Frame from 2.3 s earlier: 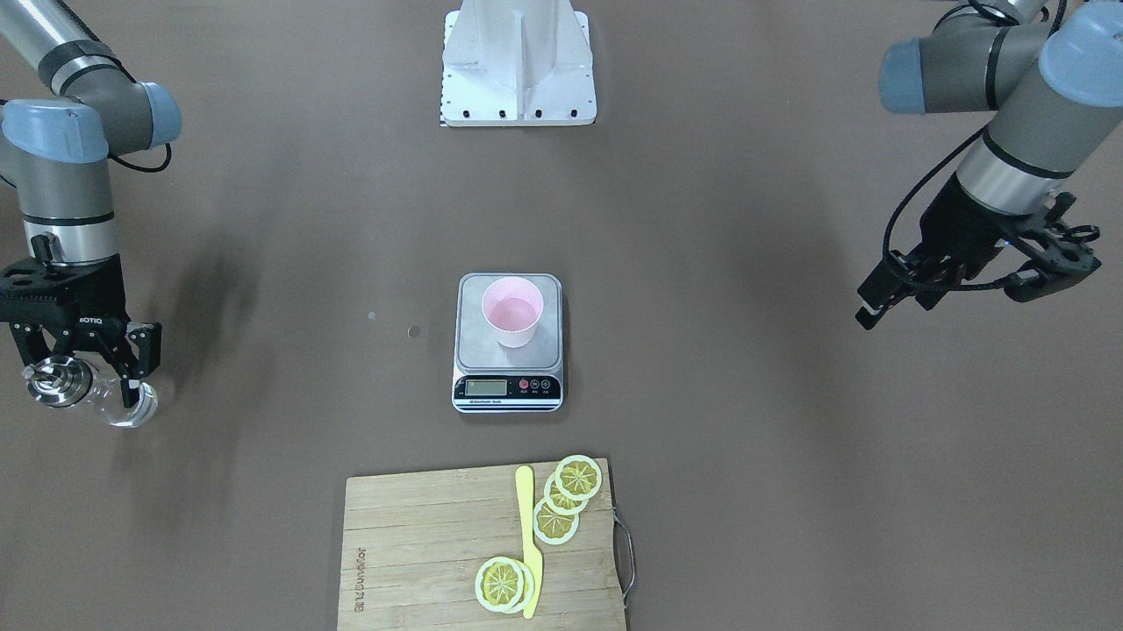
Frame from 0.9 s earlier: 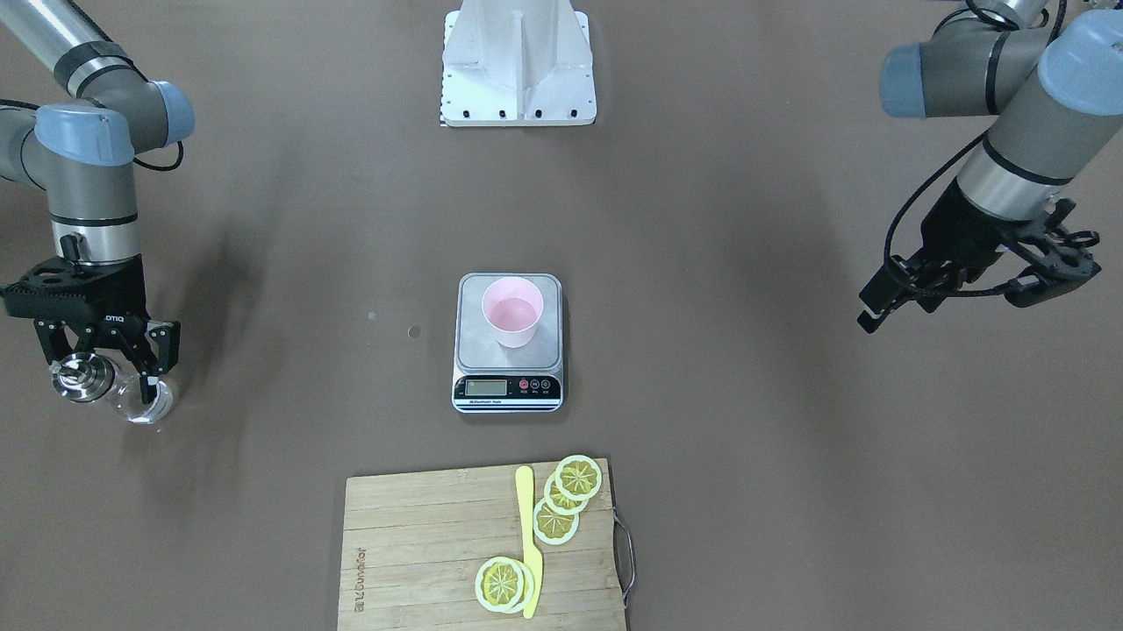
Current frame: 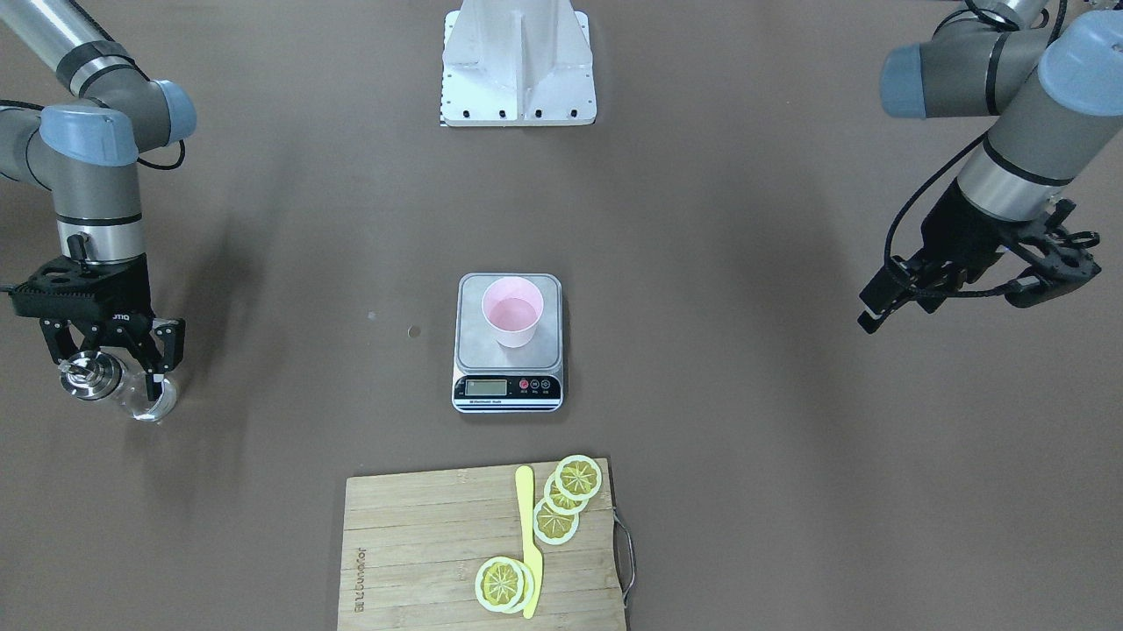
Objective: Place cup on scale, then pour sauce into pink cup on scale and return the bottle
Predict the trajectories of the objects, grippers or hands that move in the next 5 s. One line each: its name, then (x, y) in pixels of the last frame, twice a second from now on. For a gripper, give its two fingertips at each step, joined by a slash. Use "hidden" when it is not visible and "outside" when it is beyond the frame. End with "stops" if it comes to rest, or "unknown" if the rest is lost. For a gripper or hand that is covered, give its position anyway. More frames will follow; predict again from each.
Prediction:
robot's left gripper: (921, 309)/(866, 327) (921, 309)/(866, 327) (921, 309)/(866, 327) (921, 309)/(866, 327) (922, 309)/(867, 327) (924, 309)/(869, 327) (925, 309)/(870, 327) (925, 310)/(870, 328) (943, 320)/(887, 339) (1113, 329)/(1043, 345) outside
robot's right gripper: (152, 398)/(98, 394) (154, 397)/(99, 394) (163, 393)/(88, 388) (151, 379)/(76, 375) (148, 354)/(74, 352) (141, 294)/(67, 296) (101, 219)/(25, 224) (1, 184)/outside outside outside outside

